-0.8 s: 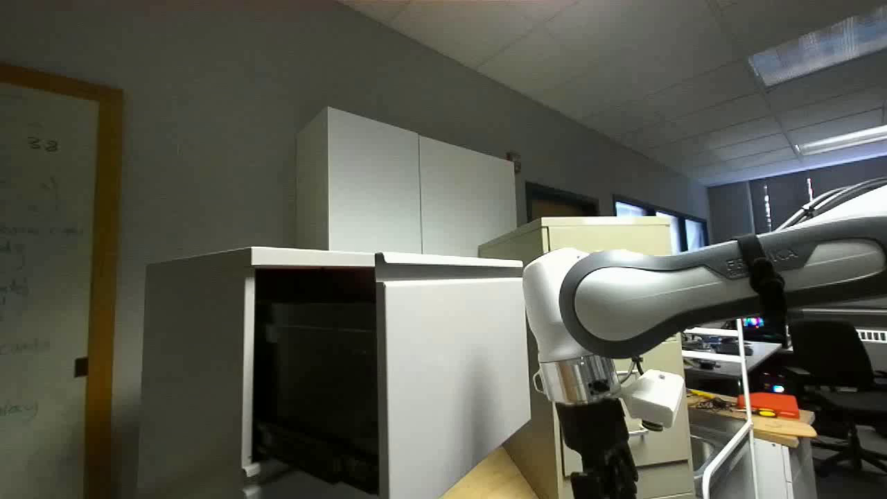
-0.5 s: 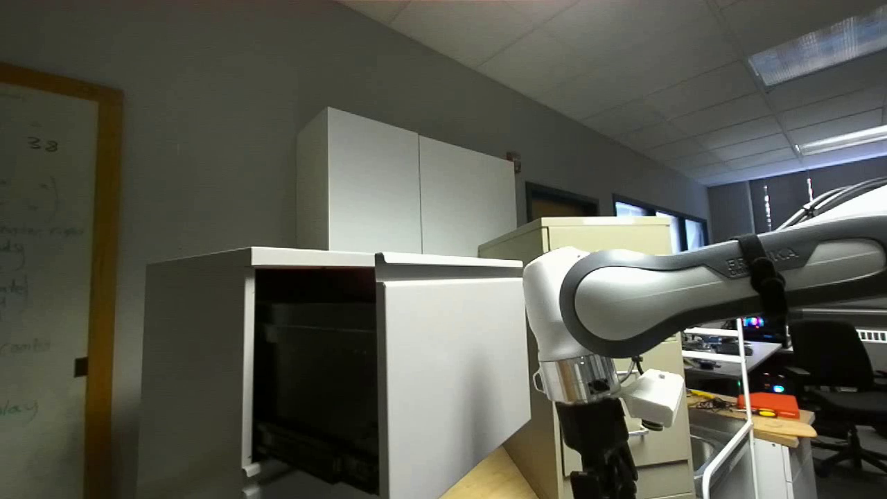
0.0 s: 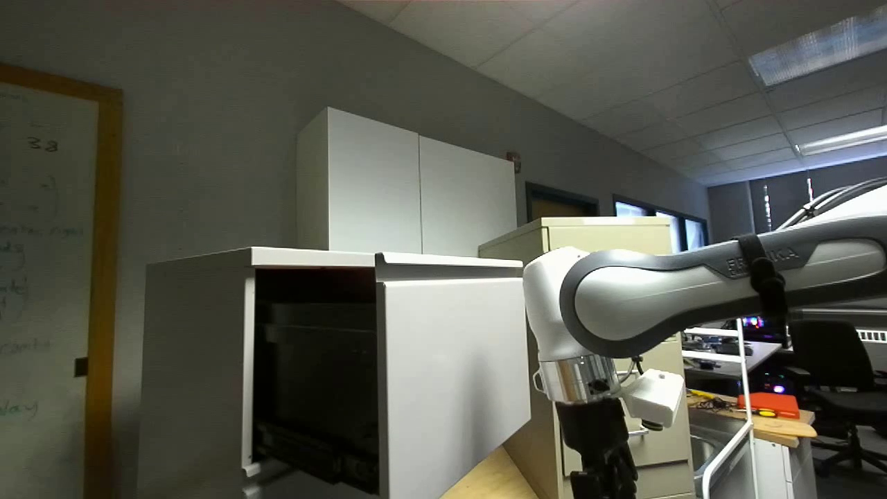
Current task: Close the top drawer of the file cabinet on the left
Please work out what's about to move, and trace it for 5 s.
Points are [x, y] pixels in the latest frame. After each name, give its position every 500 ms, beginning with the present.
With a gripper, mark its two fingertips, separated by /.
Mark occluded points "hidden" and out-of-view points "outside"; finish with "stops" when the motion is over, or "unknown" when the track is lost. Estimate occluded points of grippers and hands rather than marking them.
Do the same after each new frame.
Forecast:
light gray file drawer: [392, 374] [392, 374] [392, 374] [392, 374] [392, 374] [392, 374] [392, 374] [388, 373] [372, 370] [354, 367] [344, 364]
gripper: outside outside outside outside [614, 484]/outside [587, 415]/[573, 429] [529, 368]/[528, 369] [479, 333]/[478, 333] [441, 328]/[440, 328] [405, 322]/[404, 322] [391, 314]/[390, 314]

